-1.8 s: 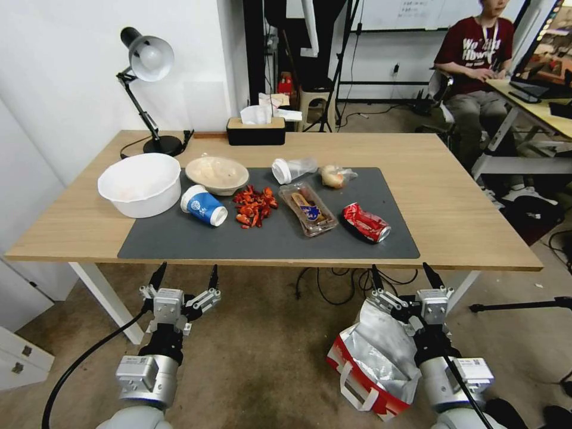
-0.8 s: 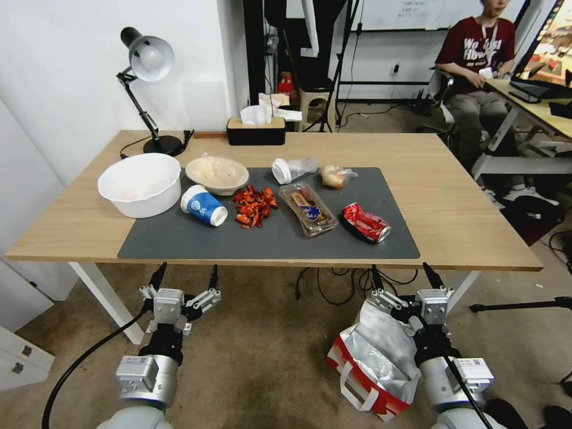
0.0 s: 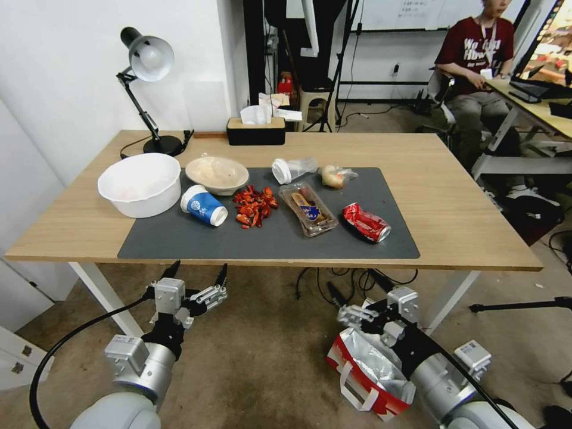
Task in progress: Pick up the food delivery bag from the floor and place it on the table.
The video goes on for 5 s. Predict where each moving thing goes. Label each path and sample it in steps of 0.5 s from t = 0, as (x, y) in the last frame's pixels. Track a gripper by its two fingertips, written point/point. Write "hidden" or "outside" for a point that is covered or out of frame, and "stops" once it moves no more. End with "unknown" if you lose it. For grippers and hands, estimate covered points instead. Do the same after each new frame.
red and white food delivery bag: (377, 359) (377, 359) (377, 359) (377, 359) (378, 359) (378, 359) (379, 358) (380, 356) (382, 353) (384, 351) (386, 349)
crushed red soda can: (366, 223) (366, 223) (366, 223) (366, 223) (367, 220) (369, 217) (371, 210) (373, 204) (375, 198) (377, 191) (379, 184)
robot's right gripper: (370, 271)/(330, 284) (374, 265)/(338, 280) (385, 264)/(348, 277) (403, 269)/(366, 278) (399, 272)/(362, 281) (398, 273)/(361, 281) (404, 276)/(366, 282) (404, 279)/(365, 284) (408, 282)/(369, 287) stops

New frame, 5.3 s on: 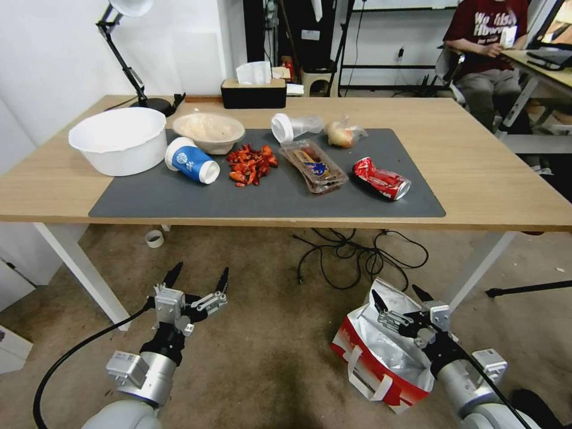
red and white food delivery bag: (387, 348) (390, 346) (392, 343) (396, 340) (398, 338) (401, 335) (404, 333) (407, 330) (410, 327) (413, 324) (416, 321)
crushed red soda can: (381, 179) (383, 172) (386, 164) (390, 156) (393, 147) (396, 137) (399, 127) (403, 116) (407, 105) (411, 93) (416, 81)

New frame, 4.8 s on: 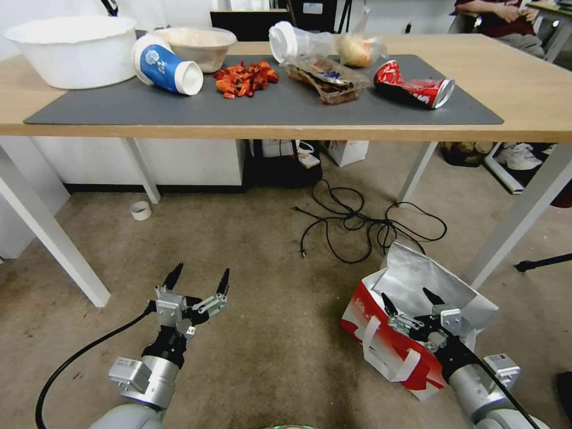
red and white food delivery bag: (415, 322) (417, 319) (417, 320) (416, 320) (416, 320) (416, 320) (419, 321) (423, 319) (421, 317) (414, 314) (407, 311)
crushed red soda can: (414, 86) (418, 74) (417, 76) stops
robot's left gripper: (184, 264)/(228, 270) (184, 264)/(228, 270) (185, 263)/(229, 269) (185, 263)/(231, 271) (185, 264)/(230, 272) (184, 265)/(229, 272) (184, 265)/(229, 272) (180, 261)/(226, 267) (191, 261)/(236, 273) (194, 262)/(239, 276) (195, 261)/(241, 276)
robot's right gripper: (422, 289)/(382, 295) (423, 289)/(383, 295) (440, 276)/(397, 285) (467, 232)/(432, 252) (455, 250)/(427, 272) (450, 267)/(424, 286) (440, 279)/(427, 287) (439, 282)/(438, 282) (439, 282)/(439, 282) (439, 283)/(439, 283) (440, 276)/(440, 276)

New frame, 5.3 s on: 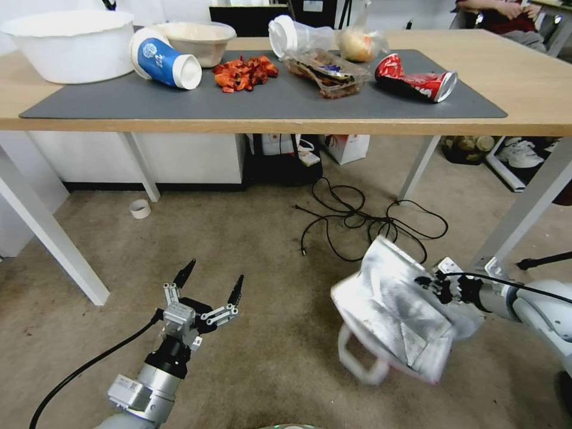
red and white food delivery bag: (403, 309) (385, 328) (375, 337) (375, 344) (379, 347) (383, 349) stops
crushed red soda can: (416, 79) (415, 80) (411, 90) (408, 102) (403, 114) (399, 125) (396, 135) (393, 145) (390, 154) (387, 162) (384, 170)
robot's right gripper: (416, 281)/(416, 282) (392, 280)/(392, 280) (380, 289)/(380, 290) (374, 293)/(374, 293) stops

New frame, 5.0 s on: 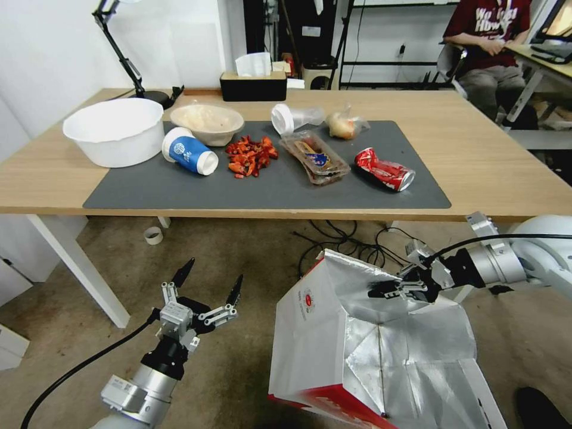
crushed red soda can: (384, 170) (382, 178) (379, 185) (377, 192) (374, 199) (372, 206) (370, 212) (368, 217) (367, 222) stops

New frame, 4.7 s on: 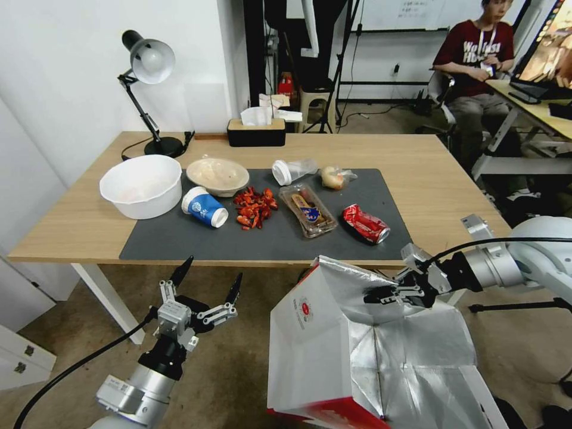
red and white food delivery bag: (381, 358) (377, 344) (375, 286) (386, 187) (414, 125) (420, 130) (420, 144) (421, 147) (420, 149) (419, 154) (418, 156)
crushed red soda can: (366, 223) (366, 223) hidden hidden (366, 223) (364, 226) (361, 229) (362, 242) stops
robot's right gripper: (367, 301)/(367, 302) (368, 302)/(368, 302) (384, 226)/(384, 226) (415, 145)/(415, 145) (463, 94)/(463, 94) (459, 122)/(459, 122) (458, 146)/(458, 146) (464, 130)/(464, 130) (460, 142)/(460, 142) (469, 142)/(454, 131) (479, 134)/(449, 115)

